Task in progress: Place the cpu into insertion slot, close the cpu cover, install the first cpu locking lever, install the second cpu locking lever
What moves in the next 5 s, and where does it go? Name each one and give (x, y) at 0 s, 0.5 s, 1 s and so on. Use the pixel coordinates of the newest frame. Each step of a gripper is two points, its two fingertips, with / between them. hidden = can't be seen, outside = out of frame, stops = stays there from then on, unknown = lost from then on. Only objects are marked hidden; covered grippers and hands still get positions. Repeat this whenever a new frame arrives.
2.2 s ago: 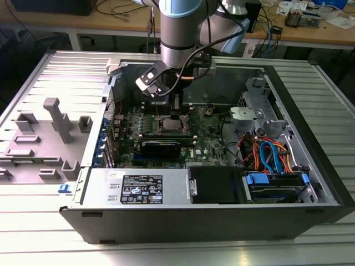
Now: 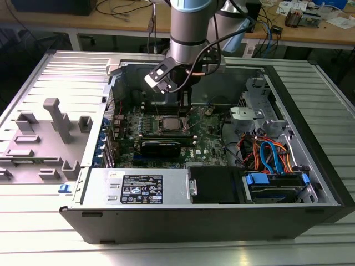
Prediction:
gripper: (181, 116)/(181, 116) (183, 116)/(183, 115) (184, 114)/(184, 114) (185, 112)/(185, 112) (187, 112)/(187, 112) (189, 112)/(189, 112) (191, 111)/(191, 111) (192, 110)/(192, 110) (194, 110)/(194, 110) (196, 109)/(196, 109) (198, 109)/(198, 109)

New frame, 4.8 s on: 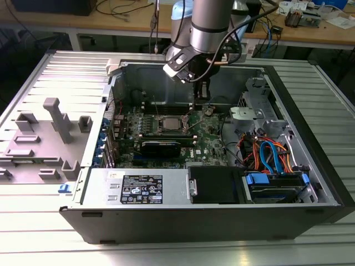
gripper: (197, 109)/(197, 109) (204, 109)/(204, 109) (208, 109)/(208, 109) (209, 109)/(209, 109) (209, 110)/(209, 110) (209, 111)/(208, 110) (208, 112)/(208, 111) (208, 112)/(208, 112) (207, 112)/(207, 112) (205, 112)/(205, 112) (202, 112)/(202, 112)

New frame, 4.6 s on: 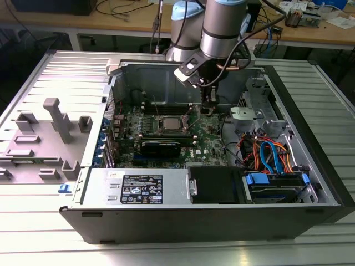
metal cpu socket cover: (192, 117) (191, 117) (190, 116) (188, 116) (187, 115) (185, 115) (180, 118) (172, 124) stops
gripper: (204, 112)/(204, 112) (202, 112)/(202, 112) (199, 112)/(199, 112) (197, 112)/(197, 112) (195, 112)/(195, 112) (193, 112)/(192, 112) (190, 112)/(190, 112) (189, 112)/(189, 112) (186, 112)/(186, 112) (184, 112)/(184, 112) (183, 112)/(183, 112)

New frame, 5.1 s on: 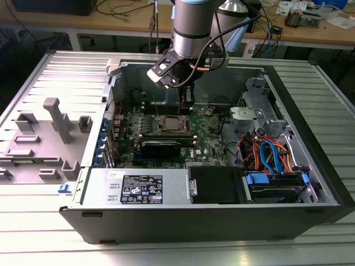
gripper: (183, 112)/(183, 112) (183, 112)/(183, 112) (183, 112)/(183, 112) (180, 112)/(180, 112) (175, 113)/(175, 113) (171, 115)/(171, 115) (169, 116)/(169, 116) (166, 118)/(166, 118) (165, 119)/(165, 119) stops

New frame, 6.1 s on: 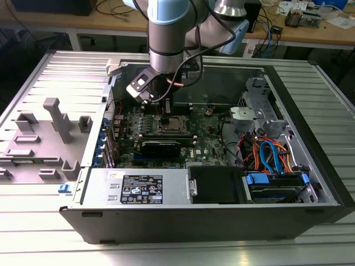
gripper: (164, 122)/(164, 122) (168, 122)/(168, 122) (171, 122)/(171, 122) (172, 122)/(172, 122) (172, 121)/(172, 121) (172, 121)/(172, 120) (172, 121)/(172, 120) (172, 121)/(172, 120) (172, 120)/(172, 119) (173, 118)/(173, 118) (173, 116)/(173, 116)

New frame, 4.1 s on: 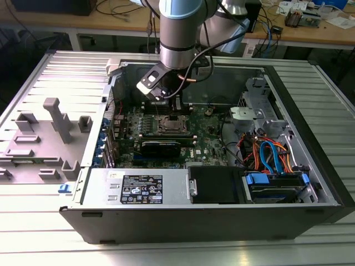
gripper: (172, 119)/(172, 119) (173, 117)/(173, 117) (173, 116)/(173, 116) (173, 114)/(173, 113) stops

